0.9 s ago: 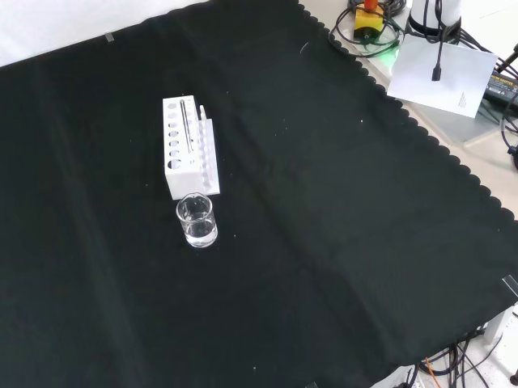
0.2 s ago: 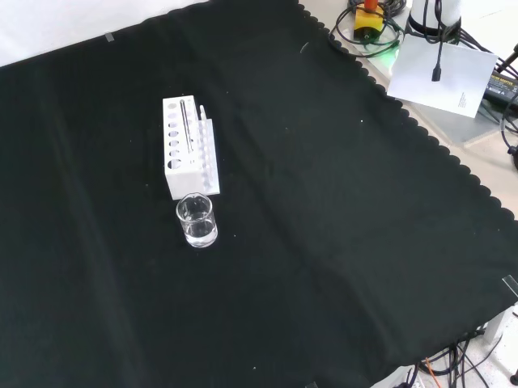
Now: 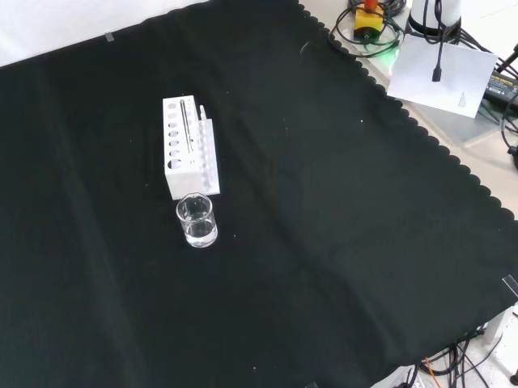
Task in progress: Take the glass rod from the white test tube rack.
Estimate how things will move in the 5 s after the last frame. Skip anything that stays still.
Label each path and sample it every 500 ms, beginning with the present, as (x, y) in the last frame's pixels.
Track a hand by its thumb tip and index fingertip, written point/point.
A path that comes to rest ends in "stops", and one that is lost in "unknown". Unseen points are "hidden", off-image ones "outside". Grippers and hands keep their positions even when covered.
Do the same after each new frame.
white robot hand: outside outside outside (211, 13)/(141, 1) (207, 20)/(137, 4) (217, 41)/(153, 30) (227, 70)/(168, 67) (214, 89)/(156, 90) (204, 99)/(158, 104) (200, 111)/(163, 115) (192, 120)/(169, 126)

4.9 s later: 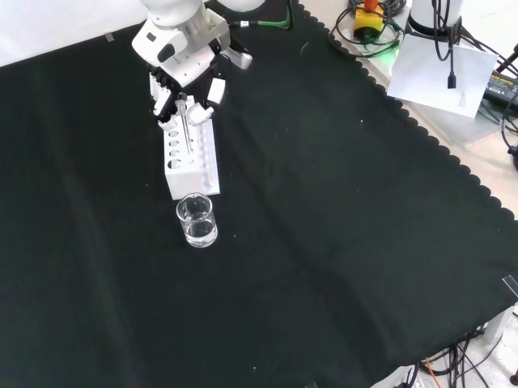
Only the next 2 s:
thin glass rod: (188, 139) (185, 140) (186, 138) (185, 125) (189, 107)
white robot hand: (193, 120)/(168, 127) (188, 120)/(173, 124) (189, 120)/(176, 122) (189, 99)/(176, 96) (197, 74)/(183, 72)

